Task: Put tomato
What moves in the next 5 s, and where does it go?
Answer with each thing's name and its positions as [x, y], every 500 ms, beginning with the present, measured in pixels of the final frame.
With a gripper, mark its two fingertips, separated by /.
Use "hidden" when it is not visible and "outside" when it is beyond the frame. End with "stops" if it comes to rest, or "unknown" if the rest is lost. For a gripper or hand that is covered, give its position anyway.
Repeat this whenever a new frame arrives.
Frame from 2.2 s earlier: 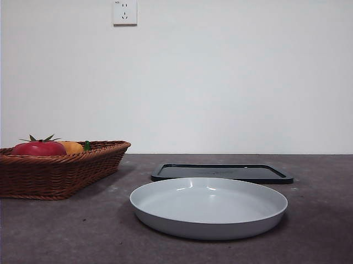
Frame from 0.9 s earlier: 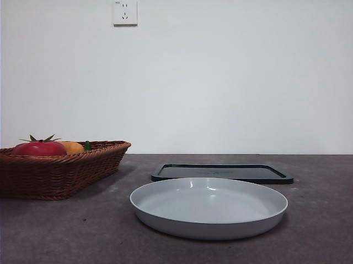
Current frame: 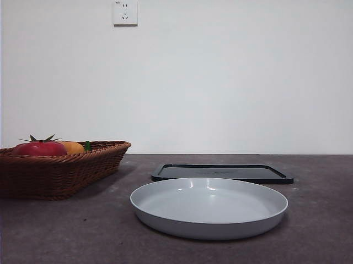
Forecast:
red tomato: [39, 166] [39, 166] [39, 166] [39, 166] [39, 166] [39, 166] [37, 166] [35, 165] [50, 124] [108, 101] [178, 100]
left gripper: outside outside [17, 26]/[0, 39] [46, 82]/[6, 94] [59, 114]/[16, 123] [68, 141]/[27, 146] [70, 159]/[26, 159] [67, 165]/[26, 164] [80, 125]/[40, 124] [137, 99]/[95, 102] [210, 94]/[165, 102]

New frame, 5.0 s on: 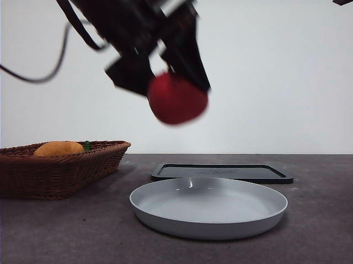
red tomato: [178, 97] [197, 165] [197, 182] [201, 181] [202, 182] [202, 182] [202, 182] [202, 182] [202, 182] [203, 181] [205, 152]
left gripper: [210, 91]/[164, 99] [230, 163]/[185, 161] [232, 183]/[186, 176] [240, 152]/[191, 153] [173, 60]/[130, 74] outside outside outside outside outside outside
right gripper: [314, 0]/[336, 2] [314, 0]/[336, 2] [314, 0]/[336, 2] [314, 0]/[336, 2] [316, 0]/[338, 5] [307, 0]/[330, 11] [266, 23]/[294, 44] [209, 60]/[245, 91] [175, 142]/[215, 149] [174, 173]/[217, 172] [180, 153]/[219, 148]

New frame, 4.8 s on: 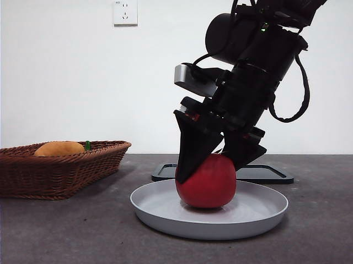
red tomato: [206, 180] [204, 105] [216, 135] [218, 155] stops
right gripper: [179, 182]/[220, 175] [181, 106]/[219, 103] [199, 136]/[228, 133] [200, 157]/[232, 153] [199, 140]/[236, 139] [209, 89]/[245, 92] outside outside outside outside outside

